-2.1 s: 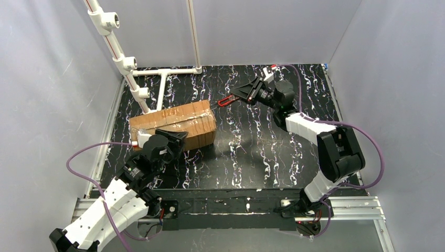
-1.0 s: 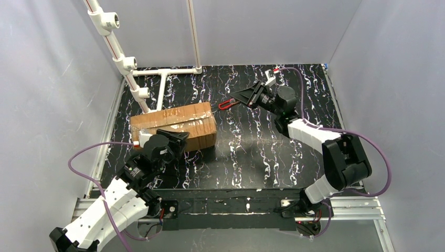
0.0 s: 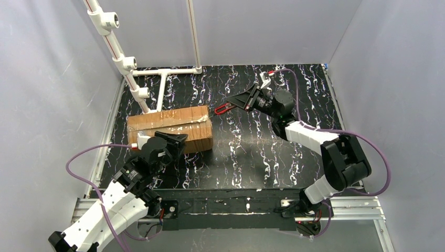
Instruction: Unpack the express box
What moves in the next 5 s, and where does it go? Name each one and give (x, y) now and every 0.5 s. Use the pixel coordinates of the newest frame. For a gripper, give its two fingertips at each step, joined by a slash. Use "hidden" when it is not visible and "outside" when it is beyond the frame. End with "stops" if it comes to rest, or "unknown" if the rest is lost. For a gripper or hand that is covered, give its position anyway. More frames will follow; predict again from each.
red utility knife: (225, 108) (227, 110) (229, 111) (243, 98) (257, 84) (263, 101) (250, 105) (234, 102) (233, 105) stops
left gripper: (188, 135)/(183, 145) (189, 136)/(184, 145) (190, 136)/(186, 145) (192, 137)/(186, 146) (194, 138)/(186, 146) (197, 139)/(187, 150) (195, 139)/(187, 150) (191, 136)/(185, 147) stops
right gripper: (227, 99)/(232, 106) (229, 101)/(234, 108) (231, 103)/(236, 109) (245, 90)/(250, 95) (260, 76)/(264, 81) (265, 92)/(269, 96) (252, 96)/(256, 101) (235, 93)/(241, 99) (235, 95)/(240, 102) (234, 98)/(240, 104) (232, 98)/(238, 104)

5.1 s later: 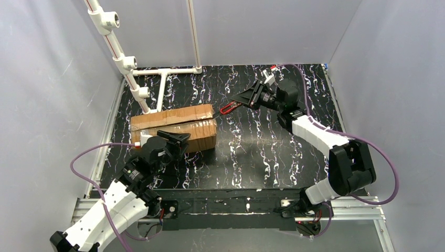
brown cardboard box: (174, 129) (174, 129) (176, 130) (178, 131) (181, 130) (183, 129) (184, 129) (185, 128) (186, 127) stops
red utility knife: (229, 107) (231, 109) (232, 111) (232, 113) (233, 116) (236, 119) (239, 119) (245, 112) (250, 105) hidden hidden
left gripper: (191, 134)/(186, 144) (192, 134)/(188, 143) (194, 135)/(189, 144) (195, 136)/(191, 144) (199, 133)/(194, 142) (200, 132)/(195, 141) (200, 132)/(195, 141) (200, 132)/(195, 141) (199, 131)/(195, 140) (203, 134)/(196, 144) (206, 140)/(196, 151)
right gripper: (232, 98)/(237, 104) (233, 101)/(239, 107) (233, 103)/(238, 110) (231, 106)/(236, 114) (232, 110)/(234, 118) (236, 112)/(238, 120) (241, 113)/(244, 121) (247, 105)/(251, 114) (255, 98)/(259, 106) (266, 93)/(270, 101) (255, 95)/(260, 105)

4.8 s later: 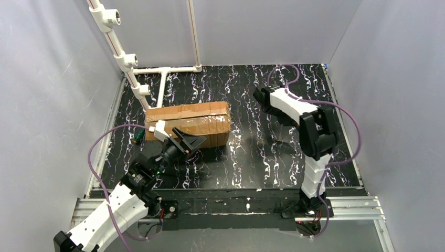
brown cardboard box: (188, 125) (188, 125) (164, 140) (155, 149) (156, 149) (169, 138) (196, 115) (209, 107) stops
left gripper: (206, 138)/(196, 149) (207, 143)/(195, 154) (192, 140)/(179, 152) (181, 140)/(168, 153) (169, 142)/(156, 160) (167, 139)/(155, 158) (181, 131)/(168, 146) (201, 112)/(189, 125) (209, 105)/(197, 115) (207, 102)/(195, 112) (199, 96)/(194, 111)
right gripper: (254, 93)/(259, 102) (256, 99)/(261, 109) (218, 112)/(230, 124) (193, 118)/(207, 130) (179, 123)/(190, 133) (185, 123)/(195, 133) (213, 114)/(221, 122) (224, 116)/(231, 121) (223, 115)/(230, 120) (222, 111)/(229, 117) (221, 112)/(228, 117)

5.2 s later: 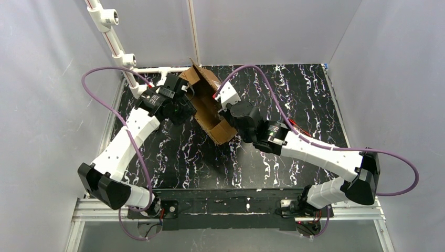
brown cardboard box: (209, 104) (216, 97) (222, 94) (226, 95) (231, 95) (230, 97) (228, 98) stops
left gripper: (194, 94)/(195, 112) (200, 100)/(197, 110) (205, 106)/(200, 115) (211, 113)/(205, 123) (216, 119)/(209, 131) (220, 124)/(212, 136) (223, 127)/(215, 139) (223, 129)/(215, 140) stops
right gripper: (220, 112)/(227, 118) (239, 103)/(244, 111) (244, 107)/(248, 115) (241, 117)/(246, 126) (239, 128)/(243, 137) (240, 131)/(244, 140) (241, 133)/(245, 141) (240, 130)/(245, 139) (238, 124)/(245, 134) (235, 119)/(242, 130) (233, 116)/(238, 127)

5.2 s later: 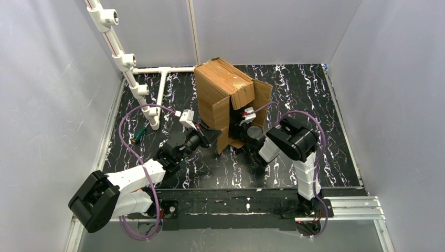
brown cardboard box: (229, 102) (221, 102) (213, 102) (217, 101) (223, 100) (226, 96) (227, 93) (227, 87) (226, 76) (219, 71) (212, 71)
left gripper: (222, 132)/(214, 141) (220, 132)/(212, 142) (217, 132)/(209, 142) (216, 131)/(208, 142) (215, 131)/(207, 141) (224, 127)/(217, 139) (224, 115)/(222, 131) (226, 111)/(222, 124) (231, 106)/(225, 117) (226, 100)/(220, 111) (217, 94)/(212, 107)
right gripper: (232, 115)/(236, 126) (228, 112)/(231, 123) (223, 108)/(226, 120) (224, 113)/(227, 124) (225, 119)/(228, 129) (228, 117)/(231, 127) (229, 115)/(232, 125) (229, 108)/(230, 119) (231, 97)/(231, 107) (228, 91)/(228, 101) (222, 89)/(223, 98)

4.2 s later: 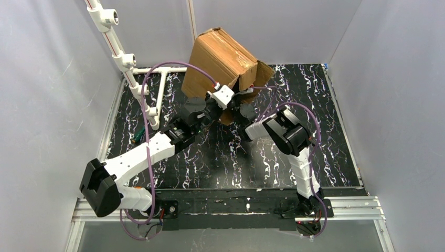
brown cardboard box: (224, 70) (216, 71) (211, 72) (213, 77) (220, 87) (223, 94) (223, 103) (222, 104) (223, 103) (227, 103) (231, 103)
small clear plastic packet: hidden hidden hidden (225, 95) (254, 86) (279, 77) (271, 104) (269, 112) stops
left gripper: (232, 103)/(225, 114) (222, 98)/(217, 110) (215, 94)/(211, 107) (214, 93)/(211, 106) (213, 92)/(210, 102) (210, 92)/(202, 100) (210, 101)/(198, 112) (212, 99)/(195, 113) (216, 101)/(199, 114) (195, 96)/(194, 117) (168, 88)/(184, 118)
right gripper: (232, 92)/(230, 102) (225, 90)/(226, 100) (221, 89)/(224, 99) (226, 90)/(230, 100) (253, 77)/(256, 89) (279, 63)/(280, 75) (268, 89)/(273, 92) (261, 85)/(269, 93) (259, 81)/(267, 93) (275, 79)/(287, 87) (294, 75)/(309, 80)

